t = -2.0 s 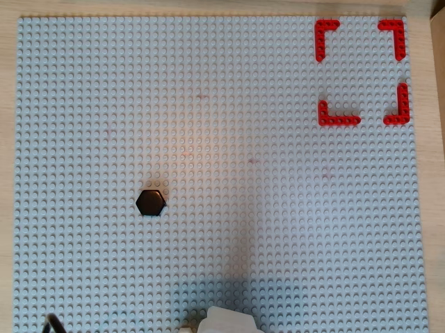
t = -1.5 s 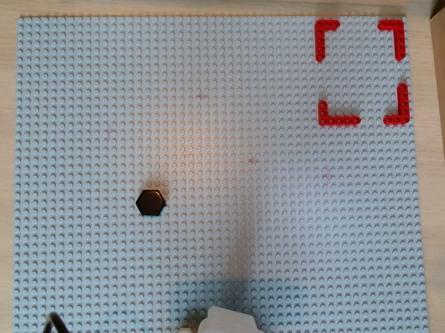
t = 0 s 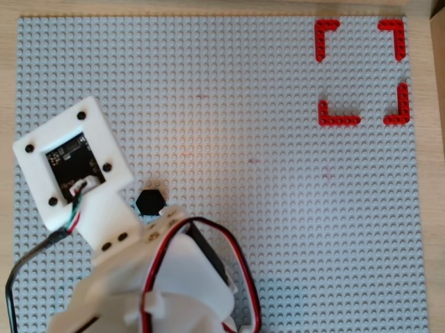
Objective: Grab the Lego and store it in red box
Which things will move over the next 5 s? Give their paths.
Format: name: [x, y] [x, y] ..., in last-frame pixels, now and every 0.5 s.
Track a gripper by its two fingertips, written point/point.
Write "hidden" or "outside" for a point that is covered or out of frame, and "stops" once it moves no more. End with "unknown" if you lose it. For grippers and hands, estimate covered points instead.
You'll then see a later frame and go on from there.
white robot gripper: [150, 246]/[161, 239] [143, 221]/[154, 214] [141, 213]/[160, 203] [137, 207]/[167, 193] [134, 207]/[170, 193] [132, 211]/[169, 197] [131, 217]/[167, 201] [134, 213]/[169, 199] stops

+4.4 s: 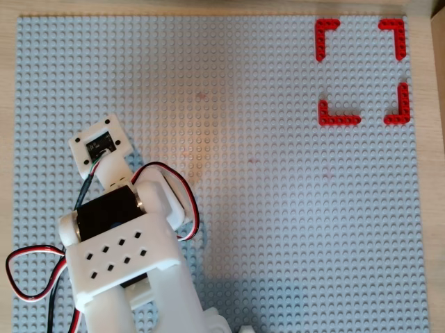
white robot gripper: [136, 215]/[168, 198] [136, 215]/[168, 198] [137, 214]/[167, 198] [139, 213]/[167, 198] [140, 212]/[165, 196] [140, 212]/[163, 196] [143, 211]/[165, 194] [142, 199]/[167, 182] [238, 173]/[264, 171] [335, 146]/[360, 160] [347, 93]/[372, 105]

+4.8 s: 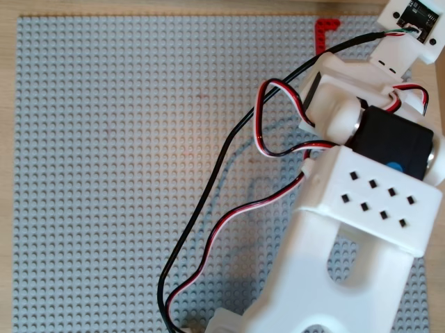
white robot gripper: [345, 108]/[371, 120] [350, 71]/[374, 83] [356, 84]/[382, 98] [340, 100]/[370, 111] [323, 116]/[357, 125] [273, 188]/[298, 194] [221, 261]/[241, 267] outside outside outside outside

